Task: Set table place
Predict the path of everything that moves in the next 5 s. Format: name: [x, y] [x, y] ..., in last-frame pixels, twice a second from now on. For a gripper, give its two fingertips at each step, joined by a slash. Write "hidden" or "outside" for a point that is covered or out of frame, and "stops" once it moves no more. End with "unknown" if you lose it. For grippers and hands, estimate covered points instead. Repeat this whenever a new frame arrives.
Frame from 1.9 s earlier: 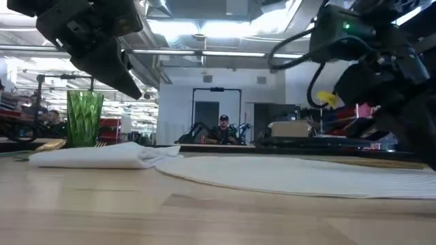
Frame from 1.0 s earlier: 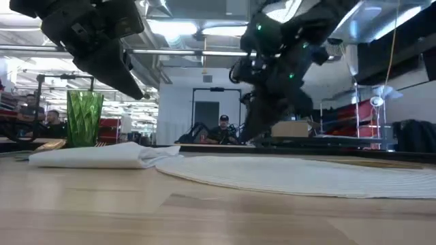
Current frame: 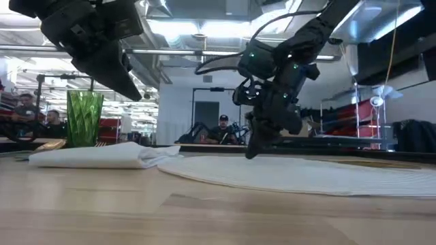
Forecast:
left gripper: [137, 101]/[142, 98] [137, 101]/[142, 98] [137, 101]/[142, 98] [137, 101]/[141, 98] [136, 101]/[141, 98] [137, 102]/[142, 99] [143, 104]/[148, 101] [125, 111]/[129, 108] [63, 122]/[67, 121] [40, 131]/[49, 130] [36, 137]/[51, 136]
right gripper: [247, 158]/[251, 159] [251, 158]/[255, 158] [253, 158]/[258, 158] [254, 158]/[259, 158] [255, 158]/[260, 158] [255, 148]/[259, 148] [276, 129]/[279, 129] [295, 118]/[299, 118] [269, 109]/[273, 111] [270, 114]/[274, 116] [281, 131]/[286, 131]

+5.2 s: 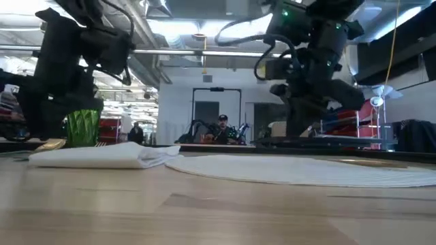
gold spoon with green handle: [35, 149] [35, 149] [35, 149] [35, 149] [42, 143] [54, 134] [108, 122] [190, 109] [235, 108] [243, 109] [258, 138]
left gripper: [35, 138]/[52, 137] [38, 138]/[57, 137] [31, 147]/[48, 143] [26, 154]/[36, 150] [41, 148]/[46, 146] [69, 136]/[74, 134] [125, 121]/[129, 118] [199, 103]/[203, 100] [240, 100]/[245, 96] [249, 101]/[254, 97] [238, 110]/[244, 106]
right gripper: [287, 140]/[293, 140] [290, 143]/[295, 144] [290, 144]/[295, 145] [290, 145]/[296, 145] [290, 145]/[296, 146] [291, 145]/[296, 146] [300, 128]/[306, 129] [316, 100]/[321, 102] [322, 88]/[327, 91] [320, 87]/[325, 89] [316, 86]/[321, 88]

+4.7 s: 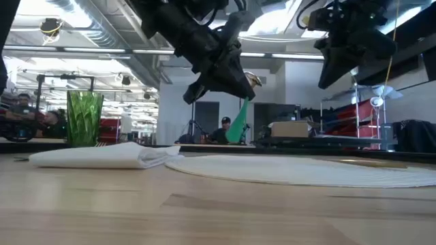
gold spoon with green handle: [243, 109] [267, 157] [269, 157] [269, 158] [269, 158] [268, 158] [271, 157] [286, 158] [301, 159] stops
left gripper: [249, 101]/[255, 96] [231, 116]/[237, 113] [216, 130]/[221, 127] [201, 143]/[205, 140] [193, 148]/[198, 145] [192, 149]/[197, 147] [188, 151]/[193, 148] [184, 151]/[189, 149] [181, 152]/[185, 150] stops
right gripper: [319, 86]/[324, 88] [315, 85]/[320, 87] [298, 109]/[302, 105] [283, 133]/[283, 124] [284, 147]/[267, 145] [274, 161]/[268, 157] [279, 156]/[274, 153] [302, 139]/[297, 137] [326, 122]/[320, 121] [333, 139]/[328, 137] [337, 148]/[331, 146]

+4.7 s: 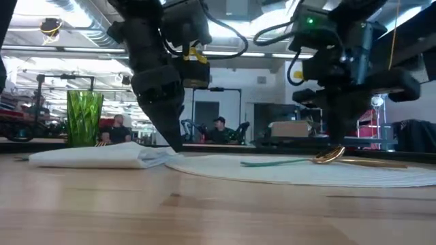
gold spoon with green handle: [301, 159] [299, 159] [297, 159] [293, 158] [286, 158] [285, 158] [285, 158] [285, 158] [282, 158] [280, 157] [279, 157]
left gripper: [177, 152]/[182, 150] [178, 152]/[183, 150] [179, 152]/[183, 150] [179, 152]/[184, 150] [180, 152]/[185, 150] [179, 141]/[184, 139] [176, 120]/[181, 118] [176, 127]/[182, 124] stops
right gripper: [337, 146]/[331, 144] [337, 149]/[331, 147] [337, 152]/[332, 151] [333, 155]/[328, 154] [311, 153]/[306, 152] [298, 130]/[294, 128] [309, 99]/[304, 96] [317, 119]/[313, 116] [310, 131]/[305, 128] [302, 142]/[297, 140] [300, 149]/[295, 147]

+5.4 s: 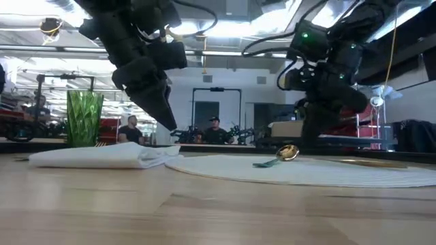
gold spoon with green handle: [279, 157] [276, 157] [268, 156] [266, 156] [261, 157] [261, 157] [261, 157] [261, 157] [261, 157] [259, 157] [250, 157]
left gripper: [171, 131]/[176, 128] [171, 131]/[176, 128] [171, 131]/[176, 129] [172, 131]/[177, 129] [171, 131]/[177, 129] [169, 134]/[175, 132] [153, 148]/[159, 146] [147, 152]/[153, 149] stops
right gripper: [307, 148]/[302, 146] [301, 151]/[296, 149] [275, 139]/[271, 137] [287, 144]/[282, 142] [263, 129]/[259, 127] [289, 106]/[285, 103] [261, 85]/[255, 80] [256, 127]/[256, 129] [263, 151]/[256, 149] [262, 156]/[256, 153] [259, 145]/[254, 142]

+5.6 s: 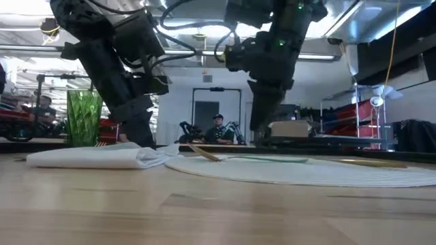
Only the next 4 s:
gold spoon with green handle: [240, 157] [240, 157] [239, 156] [238, 155] [236, 153] [245, 135] [277, 102] [329, 93] [369, 120]
right gripper: [255, 131]/[251, 129] [248, 144]/[244, 141] [243, 153]/[240, 150] [242, 156]/[239, 153] [241, 159]/[237, 157] [250, 138]/[246, 135] [283, 105]/[280, 103] [331, 99]/[328, 97] [365, 125]/[361, 123]

